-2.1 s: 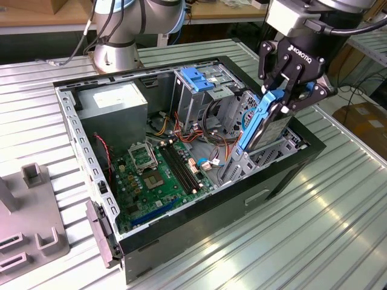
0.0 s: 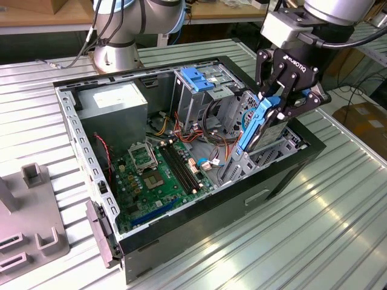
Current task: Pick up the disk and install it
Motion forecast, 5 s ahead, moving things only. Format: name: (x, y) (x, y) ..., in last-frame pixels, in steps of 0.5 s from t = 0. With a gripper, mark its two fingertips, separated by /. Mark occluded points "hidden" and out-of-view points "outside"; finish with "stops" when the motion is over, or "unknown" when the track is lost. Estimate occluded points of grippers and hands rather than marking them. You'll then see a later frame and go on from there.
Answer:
hard drive in blue caddy: (267, 127) (265, 130) (263, 133) (261, 136) (260, 139) (259, 141) (258, 142) (257, 145) (254, 150) (251, 155) (249, 158)
gripper: (263, 111)/(273, 121) (262, 114)/(271, 124) (260, 116)/(270, 127) (258, 120)/(268, 130) (257, 123)/(266, 133) (256, 126)/(265, 136) (255, 128)/(264, 137) (255, 127)/(264, 138) (253, 125)/(266, 140) (256, 129)/(263, 136) (259, 132)/(260, 133)

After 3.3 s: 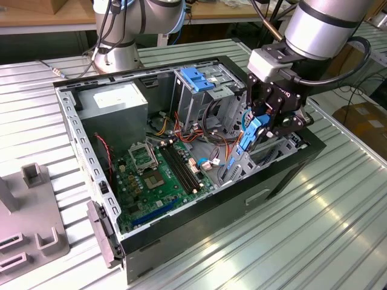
hard drive in blue caddy: (258, 143) (255, 148) (252, 153) (249, 158) stops
gripper: (255, 128)/(264, 138) (253, 125)/(266, 140) (254, 127)/(265, 138) (258, 131)/(261, 134) (259, 132)/(260, 133) (259, 132)/(260, 133) (259, 132)/(260, 133) (259, 132)/(260, 133) (265, 130)/(265, 131) (270, 128)/(270, 129) (271, 128)/(272, 128)

